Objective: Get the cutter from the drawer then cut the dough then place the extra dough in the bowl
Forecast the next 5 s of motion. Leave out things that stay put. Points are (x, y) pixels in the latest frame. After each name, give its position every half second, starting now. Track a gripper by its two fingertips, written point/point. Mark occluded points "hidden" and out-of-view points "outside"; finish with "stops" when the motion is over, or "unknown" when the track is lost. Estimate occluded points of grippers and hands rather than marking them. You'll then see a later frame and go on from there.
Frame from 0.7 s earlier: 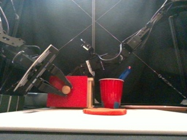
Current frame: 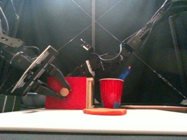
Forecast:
left gripper: (70, 90)/(64, 98) (68, 83)/(60, 94) (66, 75)/(55, 90) (63, 64)/(52, 80) (56, 35)/(54, 49) (57, 30)/(58, 39) (56, 29)/(57, 37) (55, 30)/(57, 37) (55, 30)/(57, 37) (55, 30)/(56, 38) (54, 32)/(56, 39)
right gripper: (64, 78)/(65, 78) (64, 78)/(65, 78) (64, 78)/(65, 78) (64, 78)/(65, 78) (64, 77)/(65, 77) (66, 68)/(68, 70) (66, 67)/(69, 70) (66, 72)/(70, 75) (67, 79)/(72, 83) (69, 83)/(73, 87) (70, 85)/(72, 87)

